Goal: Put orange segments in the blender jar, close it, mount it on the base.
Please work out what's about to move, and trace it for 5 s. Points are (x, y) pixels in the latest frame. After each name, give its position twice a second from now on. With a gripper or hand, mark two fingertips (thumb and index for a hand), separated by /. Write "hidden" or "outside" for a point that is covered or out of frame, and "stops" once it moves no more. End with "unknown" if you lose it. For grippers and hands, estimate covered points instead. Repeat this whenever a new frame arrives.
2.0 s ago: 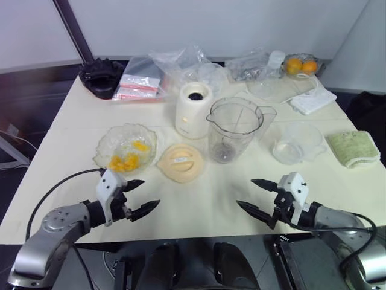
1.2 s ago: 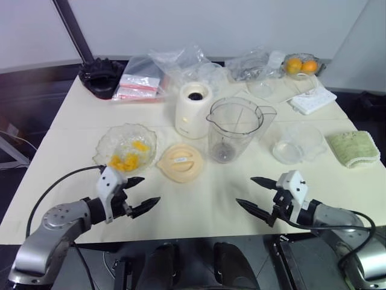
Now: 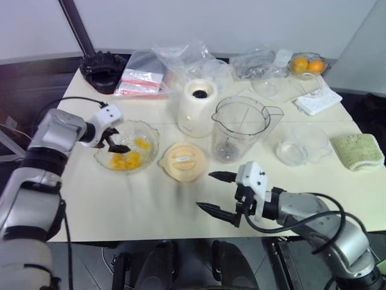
orange segment: (129, 161) (129, 161) (129, 159) (128, 151) (126, 140) (126, 130) (171, 123) (217, 116) (246, 123) (236, 149) (231, 152)
left gripper: (119, 132)/(131, 150) (127, 141)/(136, 158) (128, 151)/(134, 162) (128, 147)/(131, 152) (127, 134)/(129, 138) (127, 123)/(128, 125) (174, 114)/(176, 118) (221, 105)/(223, 110) (249, 93)/(253, 109) (247, 78)/(255, 101) (222, 78)/(231, 101)
right gripper: (195, 202)/(208, 174) (190, 205)/(206, 179) (190, 202)/(207, 176) (189, 201)/(206, 175) (187, 199)/(203, 173) (191, 192)/(208, 168) (221, 175)/(244, 156) (251, 158)/(279, 144) (273, 149)/(306, 138) (293, 152)/(327, 148) (322, 156)/(355, 157)

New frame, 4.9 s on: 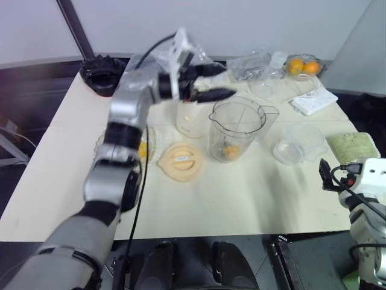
clear plastic measuring cup: (299, 144) (297, 142) (297, 141) (295, 139) (292, 136) (291, 136) (291, 137) (291, 138) (293, 139) (289, 141) (288, 140)
left gripper: (227, 69)/(236, 92) (205, 107)/(213, 131) (197, 115)/(205, 139) (189, 122)/(198, 145) (182, 127)/(191, 149) (179, 129)/(189, 151) (180, 129)/(190, 150) (182, 129)/(193, 150) (184, 129)/(195, 151) (185, 133)/(195, 154) (185, 134)/(195, 156)
right gripper: (321, 158)/(356, 159) (323, 150)/(351, 149) (317, 146)/(345, 144) (310, 143)/(337, 139) (308, 140)/(333, 137) (307, 140)/(323, 136) (308, 140)/(313, 137) (308, 144)/(312, 141) (309, 146)/(313, 144) (305, 150)/(309, 147) (304, 148)/(311, 144)

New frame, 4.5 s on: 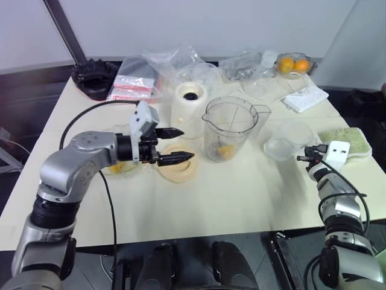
clear plastic measuring cup: (289, 141) (288, 140) (287, 140) (286, 139) (290, 129) (296, 114) (287, 70) (269, 67) (258, 78) (256, 82) (255, 84)
left gripper: (185, 133)/(195, 155) (185, 134)/(195, 156) (185, 135)/(195, 157) (185, 135)/(195, 157) (184, 129)/(194, 151) (183, 123)/(194, 145) (185, 122)/(196, 144) (184, 122)/(195, 143) (186, 123)/(196, 144) stops
right gripper: (305, 150)/(309, 147) (303, 148)/(311, 144) (302, 146)/(314, 140) (301, 144)/(315, 137) (306, 131)/(315, 126) (312, 112)/(316, 110) (311, 59)/(314, 56) (292, 48)/(296, 45) (277, 57)/(282, 50) (273, 58)/(278, 51) (271, 57)/(272, 50)

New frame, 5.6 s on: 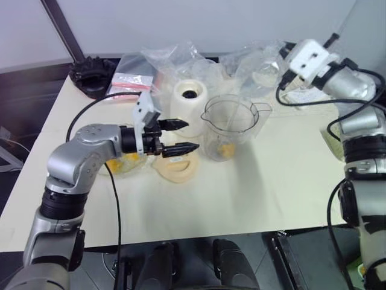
orange segment: (226, 151) (230, 150) (227, 150) (226, 150) (226, 150) (227, 150) (229, 150) (232, 151) stops
clear plastic measuring cup: (259, 73) (327, 60) (320, 119) (306, 134) (304, 135) (305, 135) (307, 137) (312, 139) (315, 140) stops
beige blender lid: (176, 164) (179, 163) (177, 163) (176, 164) (176, 164) (177, 163) (179, 163) (183, 162) (185, 162) (183, 158) (179, 126)
clear blender jar: (229, 127) (233, 127) (229, 127) (228, 127) (228, 127) (229, 127) (232, 127) (236, 128) (239, 128) stops
small orange-red item: hidden hidden hidden (330, 77) (309, 79) (311, 80) (314, 81) (320, 83) (324, 85) stops
left gripper: (189, 124)/(200, 145) (189, 125)/(200, 146) (190, 130)/(200, 153) (189, 136)/(198, 158) (189, 138)/(198, 161) (184, 139)/(193, 161) (181, 140)/(187, 161) (186, 146)/(189, 165) (189, 150)/(191, 168) (187, 152)/(189, 160) (185, 119)/(185, 128)
right gripper: (279, 51)/(285, 43) (348, 62)/(353, 59) (340, 122)/(345, 119) (322, 138)/(330, 134) (313, 148)/(333, 143) (311, 156)/(338, 156) (298, 162)/(327, 162) (277, 163)/(303, 156) (258, 166)/(282, 155) (255, 166)/(279, 155) (256, 166)/(279, 156)
human hand: outside outside outside (338, 78)/(331, 75) (344, 89)/(339, 88) (374, 133)/(377, 142) outside outside outside outside outside

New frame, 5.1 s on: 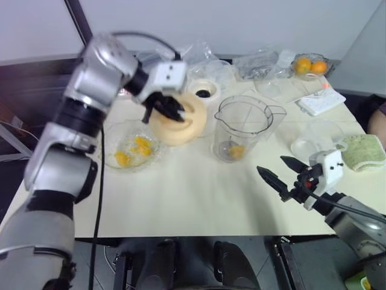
clear plastic measuring cup: (317, 140) (315, 139) (314, 139) (314, 139) (313, 139) (312, 140) (312, 140) (310, 140) (309, 139) stops
beige blender lid: (178, 118) (225, 88) (247, 95) (248, 106) (245, 112) (241, 114) (237, 118) (238, 119) (238, 119) stops
clear blender jar: (241, 128) (240, 128) (239, 128) (239, 128) (238, 129) (236, 130) (235, 130) stops
small orange-red item: (324, 85) (324, 85) (324, 85) (323, 85) (321, 86) (318, 88) (318, 88) (317, 87) (315, 86) stops
left gripper: (184, 111)/(184, 121) (231, 82)/(232, 90) (253, 90)/(254, 97) (255, 101)/(256, 108) (251, 106)/(252, 112) (246, 108)/(247, 114) (243, 113)/(244, 119) (244, 114)/(245, 120) (243, 114)/(244, 121) stops
right gripper: (256, 166)/(280, 156) (264, 149)/(291, 142) (266, 149)/(295, 145) (266, 150)/(296, 147) (263, 147)/(292, 146) (256, 144)/(286, 143) (253, 143)/(282, 142) (253, 136)/(280, 133) (254, 128)/(276, 123) (256, 129)/(266, 125) (258, 132)/(266, 128)

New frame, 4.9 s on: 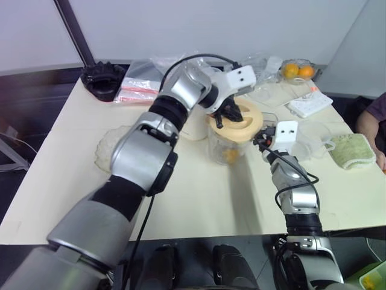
orange segment: (230, 156) (230, 156) (230, 156) (230, 157) (230, 156) (230, 153) (233, 152) (246, 122) (249, 90) (212, 74) (197, 82)
beige blender lid: (235, 120) (235, 121) (235, 122) (235, 123) (236, 120) (236, 114) (241, 112) (265, 70) (263, 23) (211, 0) (191, 10)
clear blender jar: (233, 132) (233, 133) (233, 133) (233, 134) (234, 133) (233, 129) (236, 128) (255, 93) (254, 57) (210, 41) (192, 53)
small orange-red item: (314, 89) (312, 89) (312, 89) (312, 91) (313, 89) (315, 82) (318, 82) hidden hidden hidden hidden
left gripper: (241, 114)/(242, 121) (241, 115)/(242, 122) (241, 115)/(242, 122) (240, 115)/(243, 125) (242, 100)/(248, 120) (239, 64)/(248, 83) (190, 41)/(205, 53) (173, 65)/(190, 71) (159, 90)/(177, 101) (138, 92)/(159, 104) (131, 92)/(153, 104)
right gripper: (258, 132)/(266, 127) (258, 133)/(265, 129) (258, 134)/(265, 130) (258, 135)/(266, 131) (259, 134)/(266, 129) (259, 128)/(267, 124) (262, 126)/(270, 122) (283, 94)/(291, 89) (282, 51)/(289, 46) (237, 28)/(243, 24) (220, 37)/(226, 33)
human hand: (378, 162)/(384, 171) (377, 161)/(383, 169) (376, 162)/(383, 170) (376, 163)/(383, 172) (377, 163)/(384, 172) (380, 158)/(385, 165) (382, 159)/(385, 165) (382, 156)/(385, 162) outside outside (379, 153)/(385, 161)

